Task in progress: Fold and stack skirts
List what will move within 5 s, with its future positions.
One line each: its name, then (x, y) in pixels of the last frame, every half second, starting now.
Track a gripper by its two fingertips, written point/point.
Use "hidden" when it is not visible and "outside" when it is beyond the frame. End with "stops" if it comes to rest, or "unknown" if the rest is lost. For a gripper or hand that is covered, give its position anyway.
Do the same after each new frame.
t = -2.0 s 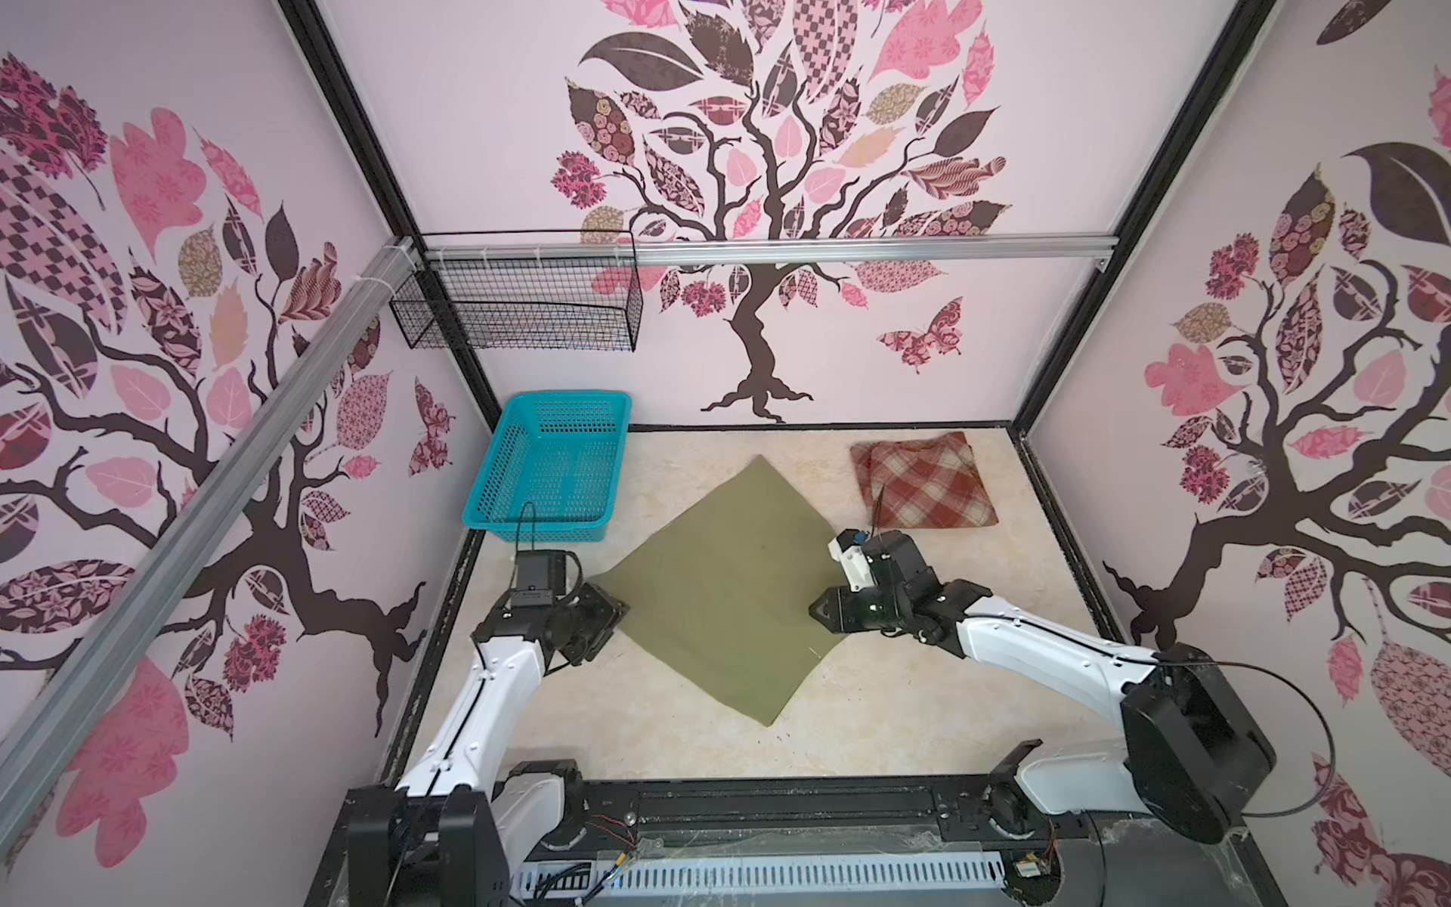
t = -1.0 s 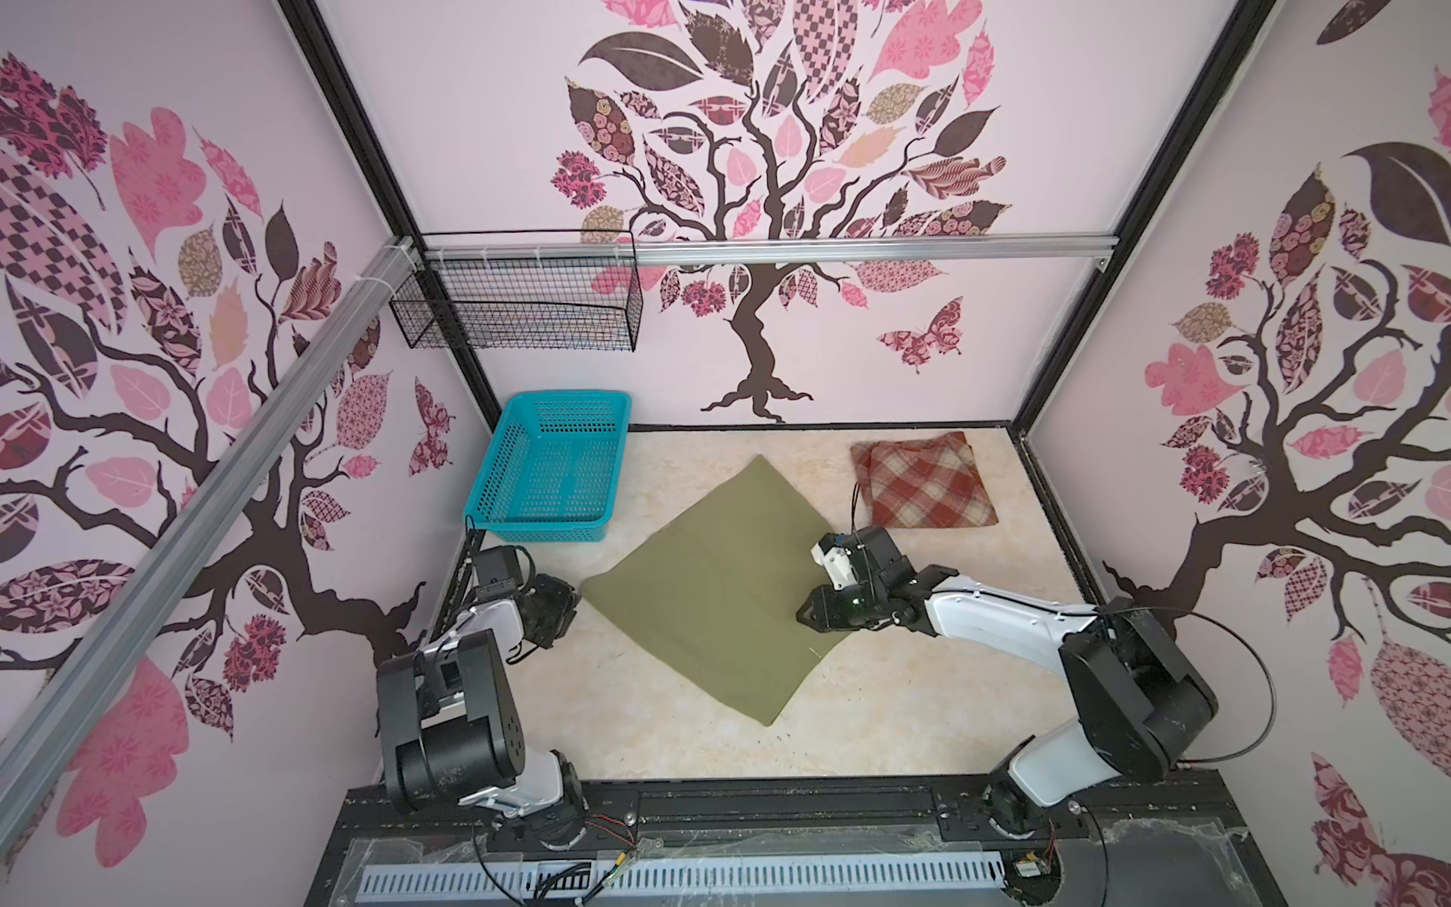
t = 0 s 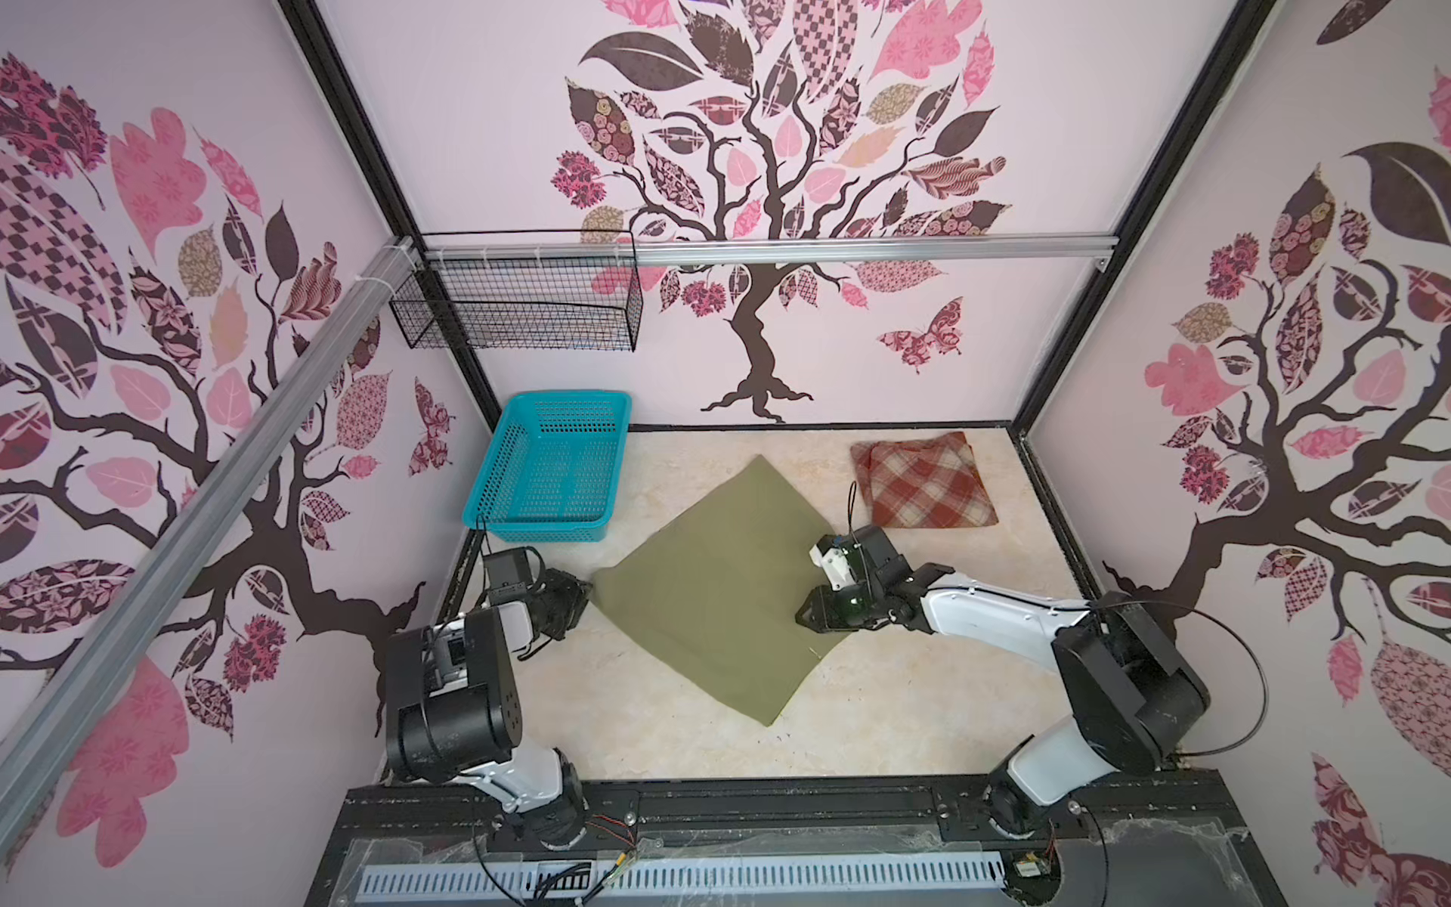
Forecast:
olive green skirt: (739, 587) (736, 589) (731, 591) (730, 592) (730, 592) (730, 592) (725, 601) (718, 614) (712, 626) (709, 624) (705, 613)
robot's left gripper: (586, 599)/(590, 586) (590, 598)/(590, 598) (579, 595)/(579, 595) (580, 604)/(580, 604) (580, 608)/(580, 608) (579, 607)/(579, 607) (573, 598)/(573, 598) (553, 563)/(553, 563) (549, 568)/(549, 568) (567, 547)/(567, 547) (608, 499)/(608, 499)
robot's right gripper: (795, 616)/(808, 614) (795, 616)/(808, 615) (783, 656)/(798, 647) (769, 724)/(783, 705) (746, 733)/(760, 709) (757, 726)/(765, 711) (760, 722)/(761, 721) (760, 717)/(761, 715) (748, 762)/(749, 761) (761, 731)/(761, 730) (771, 690)/(772, 689)

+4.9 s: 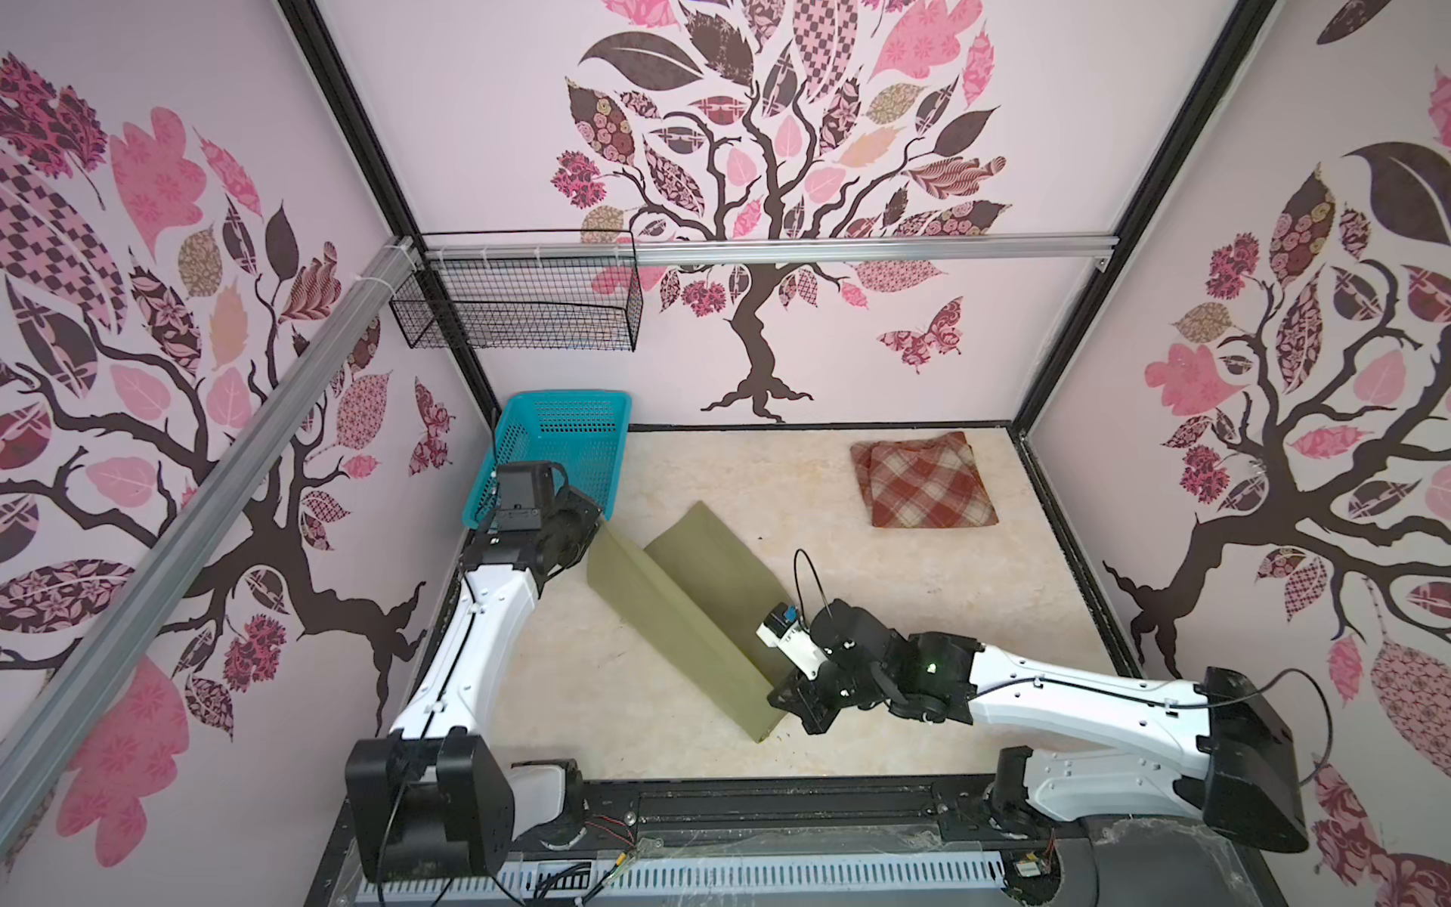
robot's left gripper: (595, 513)/(595, 513) (640, 487)/(640, 487) (673, 485)/(673, 485) (685, 489)/(685, 489) (687, 488)/(687, 488) (687, 488)/(687, 488) (686, 490)/(686, 490) (689, 494)/(689, 494) stops
robot's right gripper: (768, 699)/(769, 698) (784, 680)/(785, 679) (792, 680)/(793, 679) (797, 680)/(797, 680) (797, 667)/(798, 666) (803, 660)/(804, 660) (808, 650)/(809, 649) stops

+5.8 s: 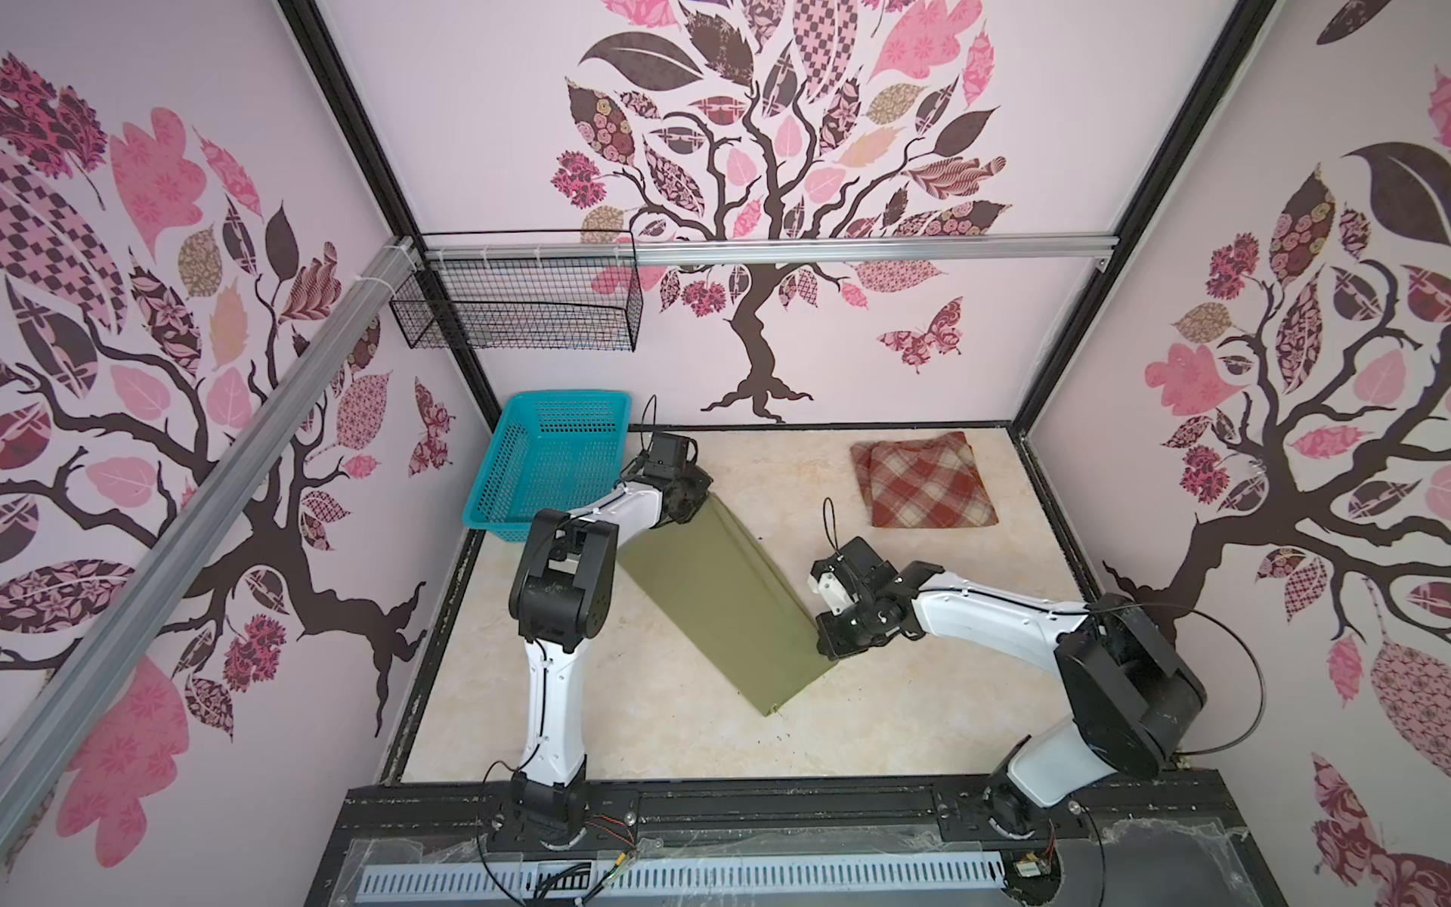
robot's left gripper: (702, 488)/(702, 488) (706, 473)/(714, 461) (696, 511)/(698, 508) (674, 563)/(675, 562) (673, 596)/(675, 594) (646, 580)/(649, 576) (646, 586)/(649, 583) (643, 622)/(646, 620) (636, 664)/(639, 659) (686, 610)/(691, 607) (761, 605)/(764, 604)
robot's right gripper: (818, 645)/(821, 644) (812, 636)/(834, 629) (810, 627)/(810, 627) (814, 646)/(814, 646) (834, 593)/(835, 593) (818, 593)/(818, 593) (831, 642)/(831, 642) (824, 640)/(824, 640) (823, 640)/(824, 640) (828, 626)/(831, 626) (842, 609)/(860, 612)

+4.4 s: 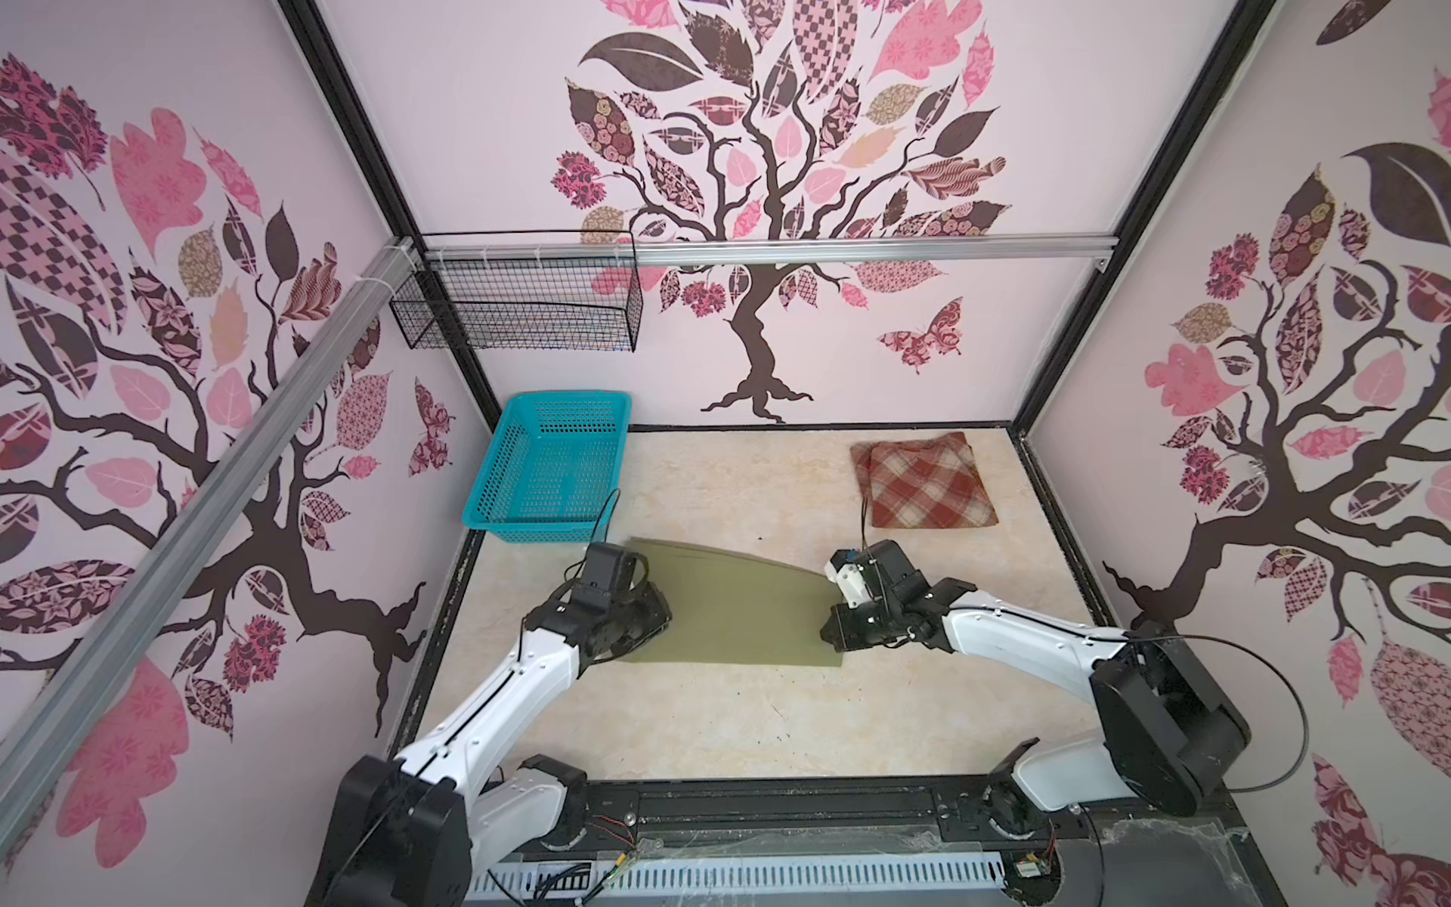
olive green skirt: (717, 605) (717, 605) (717, 605) (719, 605) (719, 605) (721, 605) (722, 605) (723, 605) (733, 602) (756, 593) (780, 590)
robot's left gripper: (666, 618)/(670, 614) (758, 606)/(761, 605) (768, 609)/(772, 608) (774, 611)/(777, 610) (775, 611)/(778, 610) (777, 608)/(780, 608) (778, 608)/(781, 607) (780, 608)/(782, 607) (768, 589)/(770, 588) (699, 592)/(701, 591) (711, 627)/(714, 626)
robot's right gripper: (822, 630)/(823, 630) (841, 611)/(859, 613) (836, 616)/(851, 620) (829, 616)/(844, 621) (830, 613)/(845, 618) (822, 610)/(836, 614) (817, 611)/(829, 615) (815, 613)/(822, 616) (823, 609)/(825, 610) (847, 585)/(849, 585) (873, 576)/(875, 576)

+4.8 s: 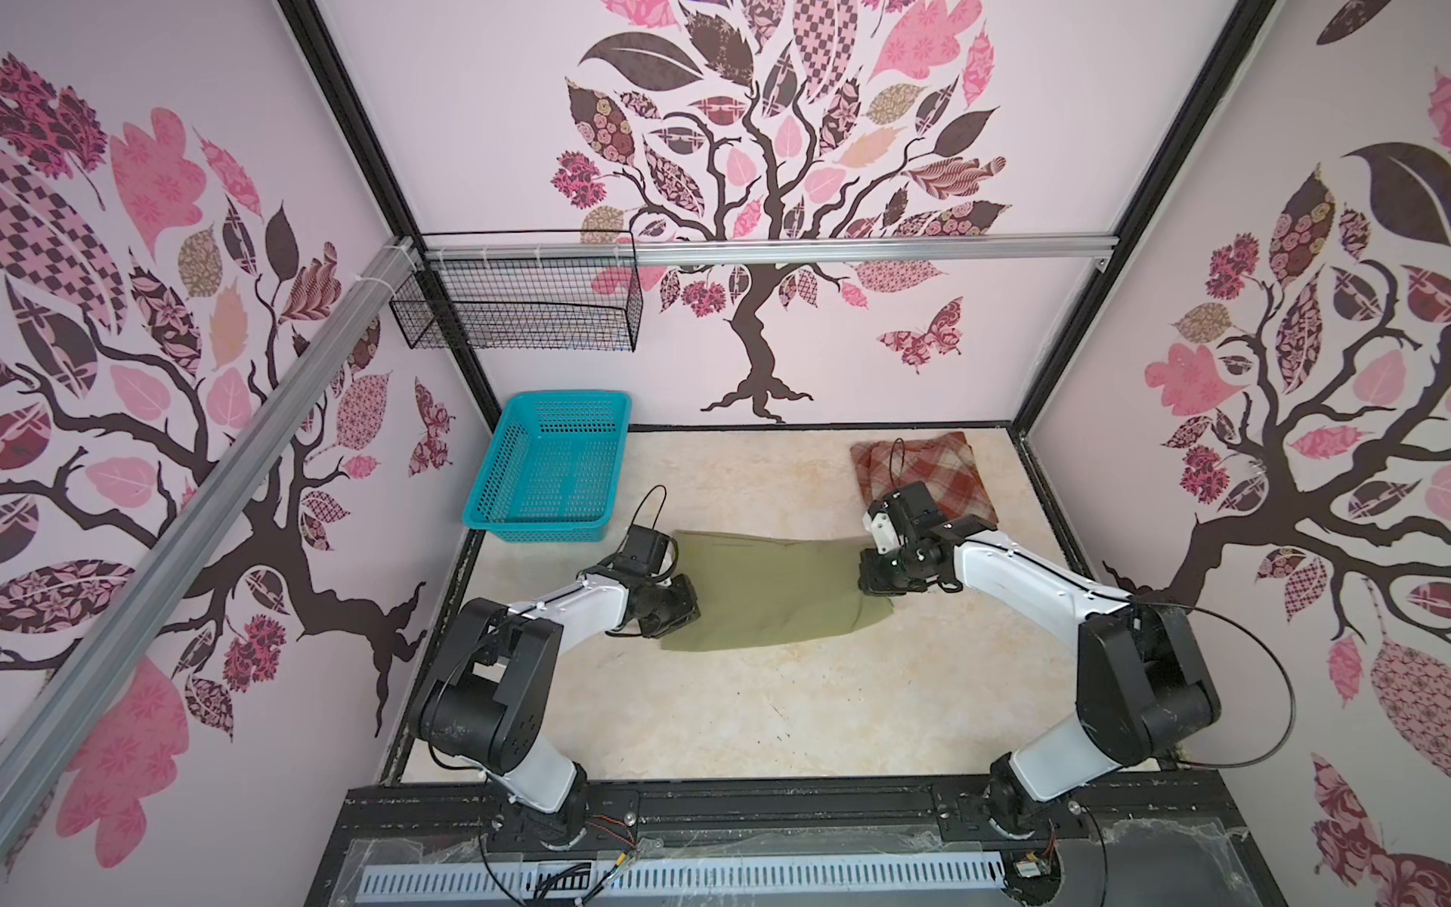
olive green skirt: (771, 590) (794, 592) (805, 599) (801, 603) (797, 607) (794, 609) stops
robot's left gripper: (697, 616)/(699, 614) (735, 631)/(738, 629) (780, 644)/(783, 642) (764, 642)/(768, 641) (730, 637)/(734, 635) (738, 641)/(742, 639) (749, 644)/(752, 644) (739, 654)/(742, 653) (732, 650)/(736, 649) (742, 640)/(745, 639) (749, 635)/(752, 635)
robot's right gripper: (863, 580)/(865, 580) (870, 573)/(872, 572) (843, 572)/(845, 572) (837, 594)/(839, 593) (835, 592)/(838, 591) (823, 577)/(825, 576) (804, 579)/(807, 578) (789, 586)/(792, 586) stops

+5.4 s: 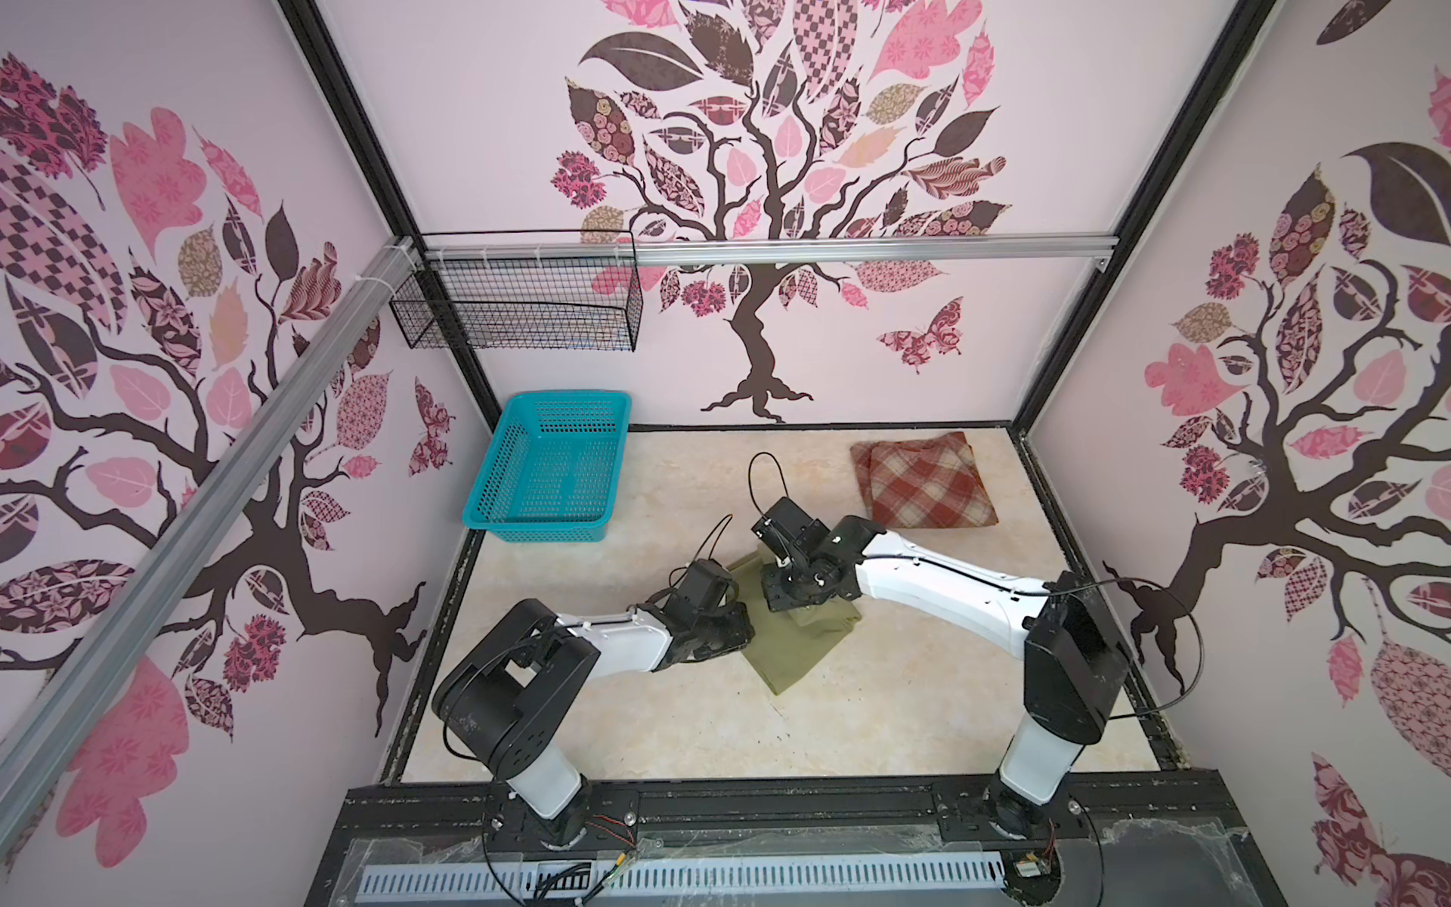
robot's left gripper: (751, 634)/(753, 633) (747, 634)/(750, 633) (738, 629)/(741, 628) (738, 637)/(741, 636) (740, 636)/(742, 636) (736, 638)/(738, 637) (719, 627)/(723, 625) (712, 632)/(716, 630) (719, 620)/(723, 618) (708, 617)/(712, 615) (726, 604)/(731, 601)
robot's right gripper: (775, 589)/(778, 589) (769, 605)/(772, 605) (767, 608)/(770, 608) (767, 611)/(769, 610) (764, 618)/(766, 618) (751, 623)/(769, 619) (735, 622)/(763, 616) (743, 600)/(775, 596) (794, 588)/(813, 588) (758, 579)/(773, 578) (755, 584)/(772, 584)

